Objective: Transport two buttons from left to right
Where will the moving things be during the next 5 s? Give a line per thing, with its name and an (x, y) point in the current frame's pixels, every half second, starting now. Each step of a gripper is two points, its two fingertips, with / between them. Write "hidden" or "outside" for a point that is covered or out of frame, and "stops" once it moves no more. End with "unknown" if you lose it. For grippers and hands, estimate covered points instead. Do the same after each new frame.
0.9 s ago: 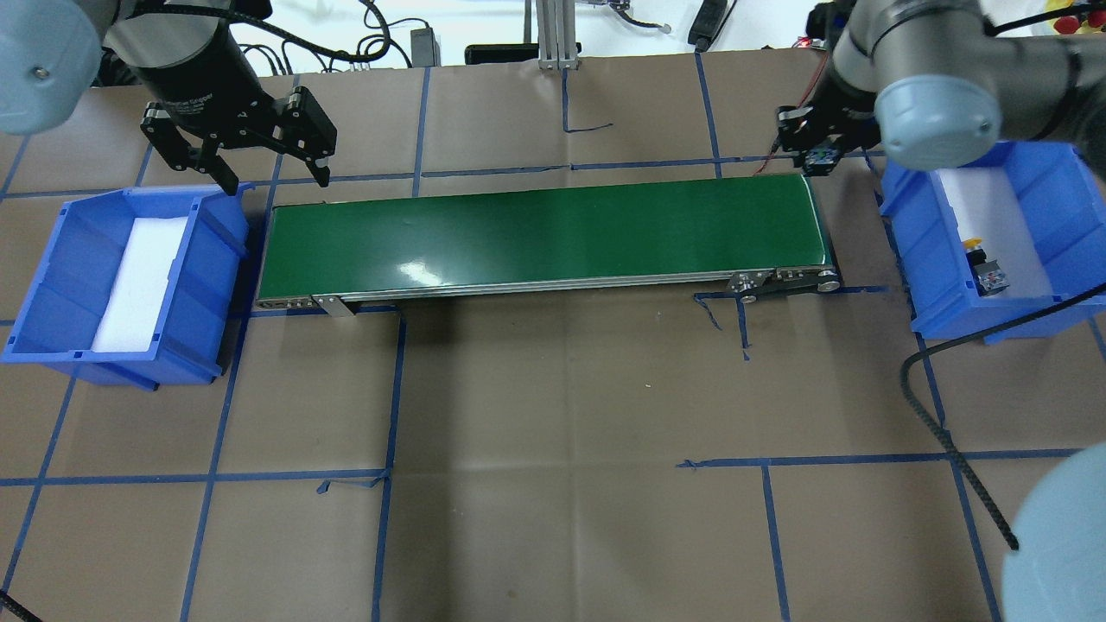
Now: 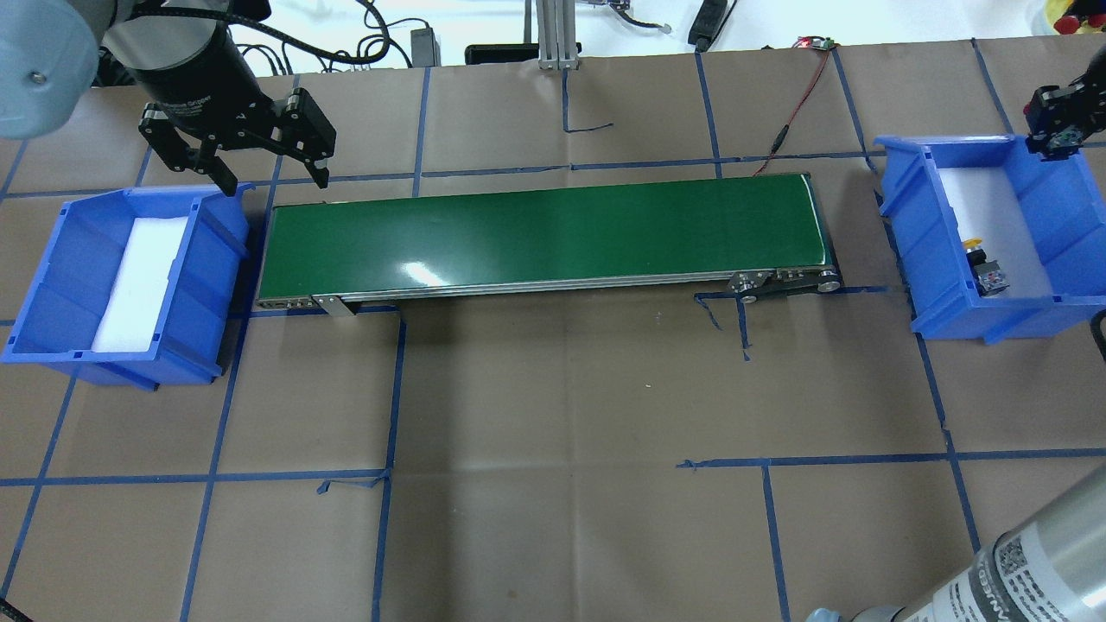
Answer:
red-capped push button: (1058, 136) (1016, 160) (977, 188) (964, 197) stops
robot's right gripper: (1036, 144)/(1069, 142) (1000, 165)/(1029, 163) (964, 195)/(991, 193) (951, 209)/(978, 208) (943, 204)/(998, 201) (980, 156)/(1049, 149) (962, 102)/(1044, 98) (864, 125)/(955, 129) (803, 162)/(896, 160) (765, 175)/(858, 171) (760, 176)/(854, 171)

